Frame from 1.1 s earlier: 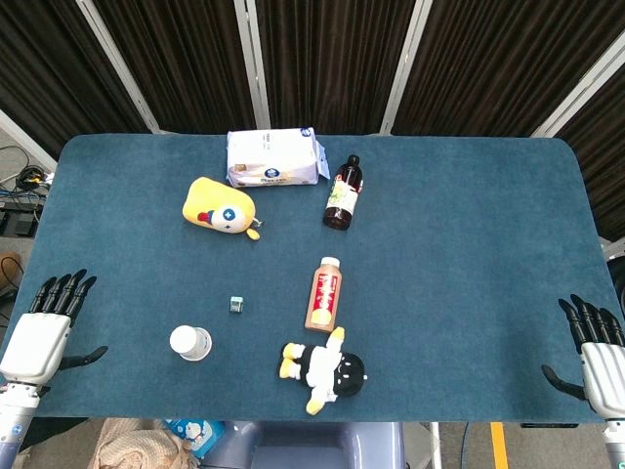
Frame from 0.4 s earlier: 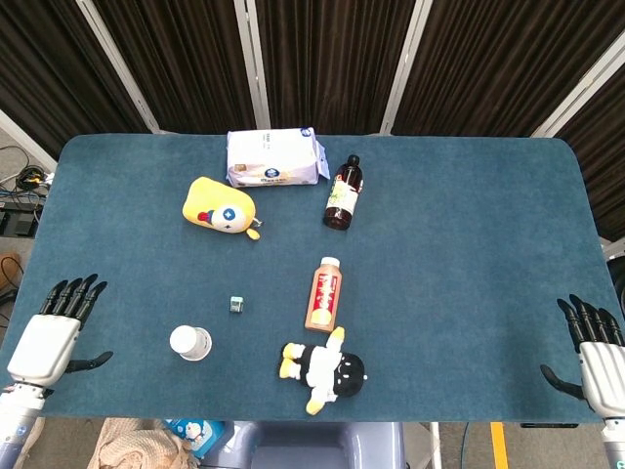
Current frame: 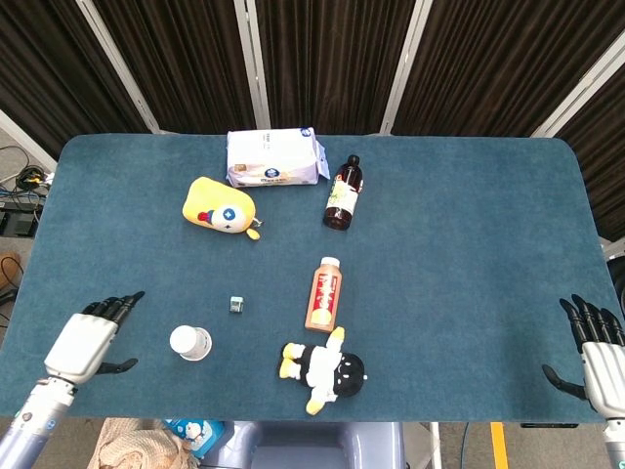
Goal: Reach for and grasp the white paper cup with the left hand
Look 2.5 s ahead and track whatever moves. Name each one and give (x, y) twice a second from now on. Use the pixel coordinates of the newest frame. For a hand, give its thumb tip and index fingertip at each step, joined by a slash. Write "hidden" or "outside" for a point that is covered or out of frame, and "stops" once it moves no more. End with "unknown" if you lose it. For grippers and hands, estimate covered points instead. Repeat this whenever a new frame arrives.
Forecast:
white paper cup: (190, 342) (190, 342) (195, 337) (215, 302) (231, 300) (233, 300)
left robot hand: (137, 361)/(145, 292) (176, 357)/(185, 311) (193, 349)/(196, 316) (213, 315)/(215, 282) (228, 312)/(232, 279) (206, 319)/(212, 263)

